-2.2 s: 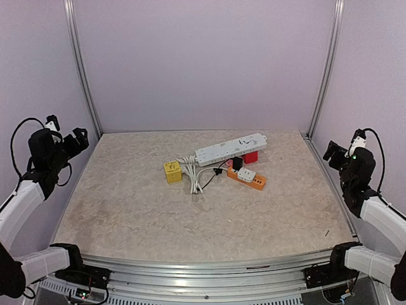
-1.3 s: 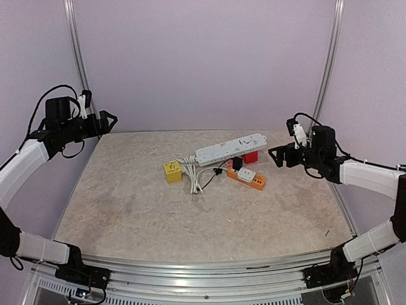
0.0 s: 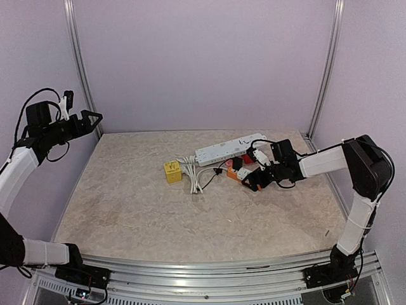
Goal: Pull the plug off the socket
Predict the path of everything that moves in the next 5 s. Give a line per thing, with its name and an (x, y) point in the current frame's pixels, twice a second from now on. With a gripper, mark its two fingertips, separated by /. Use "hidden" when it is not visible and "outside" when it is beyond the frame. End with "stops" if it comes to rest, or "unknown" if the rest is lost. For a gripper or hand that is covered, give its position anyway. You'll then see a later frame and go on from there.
orange power strip: (246, 179) (239, 180) (239, 181) (238, 182) (231, 185) (222, 188) (218, 183) (215, 180) stops
black plug with thin cord: (237, 163) (233, 164) (233, 164) (232, 164) (225, 167) (218, 169) (216, 163) (215, 158) (213, 158) (213, 156) (213, 155)
white plug adapter: (246, 175) (237, 176) (238, 176) (237, 177) (230, 181) (222, 184) (219, 179) (217, 175) (215, 175) stops
bundled white cable: (193, 174) (193, 174) (193, 174) (192, 174) (190, 176) (185, 178) stops
robot's left gripper: (86, 123)/(101, 116) (85, 123)/(99, 115) (85, 124)/(99, 116) (85, 124)/(98, 116) (84, 124)/(98, 116) (95, 125)/(109, 118) (148, 160)/(159, 149) (182, 167)/(191, 153) (192, 169)/(199, 157) (196, 169)/(203, 158) (199, 168)/(204, 159)
robot's right gripper: (242, 183)/(256, 173) (235, 188)/(249, 178) (239, 185)/(255, 176) (239, 190)/(253, 182) (237, 190)/(246, 184) (224, 198)/(235, 192) (220, 193)/(231, 188) (217, 190)/(227, 186) (215, 190)/(226, 186) stops

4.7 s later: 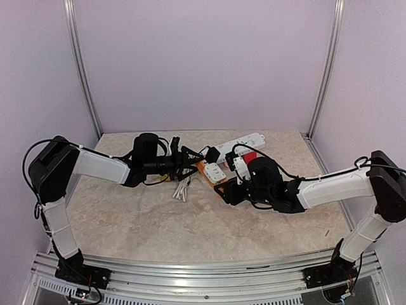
orange power strip: (213, 178) (213, 178) (213, 178) (211, 183) (202, 182) (189, 182) (188, 185) (187, 188) stops
black plug with thin cord: (213, 155) (213, 154) (213, 155) (213, 161) (204, 160) (195, 161) (193, 166) (193, 169) (194, 170) stops
white plug adapter: (214, 173) (214, 172) (215, 173) (213, 178) (202, 177) (190, 179) (188, 184) (188, 186) (189, 187) stops
robot's left gripper: (197, 169)/(203, 158) (200, 168)/(204, 159) (201, 165)/(204, 160) (200, 169)/(204, 164) (191, 164)/(196, 160) (179, 162)/(184, 159) (177, 165)/(182, 163) (181, 169)/(186, 167) stops
robot's right gripper: (214, 188)/(225, 183) (215, 188)/(225, 183) (215, 188)/(225, 184) (210, 187)/(226, 180) (214, 173)/(234, 166) (205, 162)/(225, 158) (197, 169)/(214, 166) (190, 171)/(204, 168) (191, 173)/(200, 171) (191, 174)/(198, 173) (193, 175)/(199, 175)

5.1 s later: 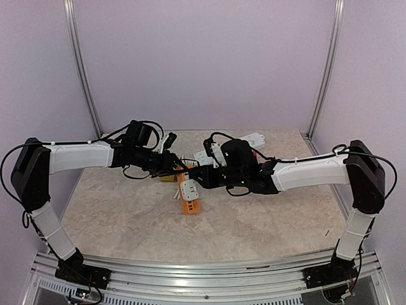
robot's right gripper: (194, 176)/(199, 175) (194, 175)/(199, 175) (193, 174)/(199, 174) (197, 174)/(203, 174) (195, 174)/(201, 173) (192, 175)/(199, 173) (195, 174)/(202, 172) (197, 172)/(203, 171) (197, 172)/(203, 171) (197, 171)/(203, 171) (200, 170)/(206, 169)

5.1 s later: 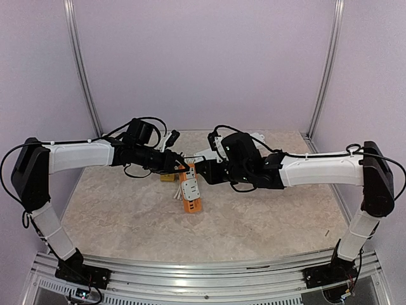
black plug with thin cord: (201, 168) (205, 167) (211, 157) (222, 150) (234, 142) (258, 140) (294, 155) (305, 177) (298, 184) (297, 188) (297, 190)
robot's left gripper: (183, 170)/(188, 169) (185, 171)/(189, 170) (190, 173)/(194, 173) (191, 173)/(195, 173) (187, 170)/(191, 170) (181, 166)/(185, 165) stops
robot's right gripper: (200, 170)/(206, 169) (205, 169)/(211, 167) (209, 159)/(215, 157) (216, 156)/(222, 155) (227, 146)/(234, 146) (251, 133)/(257, 133) (299, 156)/(305, 157) (302, 179)/(308, 181) (296, 184)/(301, 185) (296, 184)/(302, 186) (294, 185)/(305, 189)

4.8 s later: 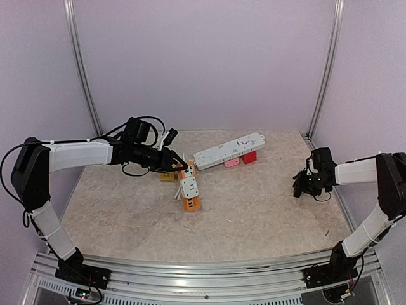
robot's right gripper: (294, 185)/(304, 188) (294, 178)/(309, 182) (283, 162)/(299, 165) (227, 165)/(246, 163) (186, 178)/(206, 171) (176, 185)/(196, 175) (177, 187)/(197, 176) (179, 187)/(199, 175) (184, 180)/(205, 170) (179, 185)/(201, 173) (171, 185)/(194, 172)

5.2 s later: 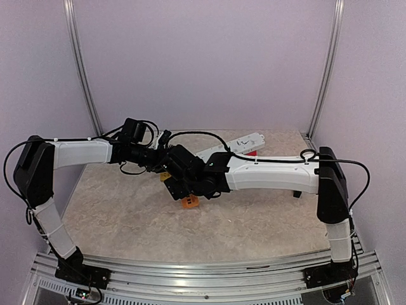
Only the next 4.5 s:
white plug adapter: hidden hidden hidden (186, 184) hidden hidden hidden (196, 183) stops
robot's right gripper: (173, 185)/(195, 172) (179, 183)/(202, 170) (184, 181)/(207, 168) (177, 181)/(201, 168) (177, 186)/(199, 172) (184, 183)/(204, 171) (192, 187)/(210, 180) (192, 186)/(207, 182) (188, 174)/(206, 168) (183, 182)/(200, 176)

